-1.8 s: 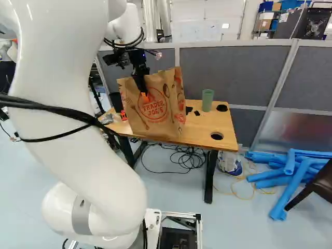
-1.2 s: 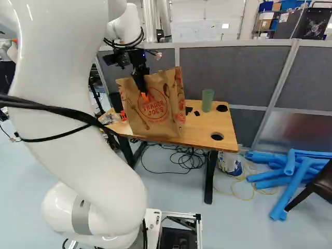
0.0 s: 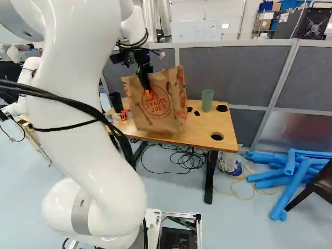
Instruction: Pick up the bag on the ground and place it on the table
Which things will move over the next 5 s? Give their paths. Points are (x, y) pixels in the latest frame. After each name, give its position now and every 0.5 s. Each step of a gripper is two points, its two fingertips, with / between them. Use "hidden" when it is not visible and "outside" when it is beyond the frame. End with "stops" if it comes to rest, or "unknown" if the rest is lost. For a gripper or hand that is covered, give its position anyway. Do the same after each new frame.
brown Trader Joe's paper bag: (157, 100) (158, 105) (159, 107) stops
robot gripper: (150, 99)/(152, 95) (151, 102)/(154, 99) (153, 105)/(155, 102) (150, 103)/(156, 97) (147, 99)/(157, 92) (144, 96)/(159, 86) (143, 90)/(157, 80) (142, 86)/(157, 75) stops

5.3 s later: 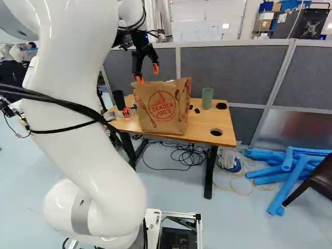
robot gripper: (142, 85)/(157, 74) (142, 85)/(157, 74) (141, 86)/(157, 75) (140, 88)/(158, 76) (141, 92)/(160, 79) (142, 97)/(162, 83) (142, 102)/(163, 88) (142, 108)/(164, 94) (146, 107)/(165, 100) (146, 109)/(165, 104) (147, 112)/(164, 109)

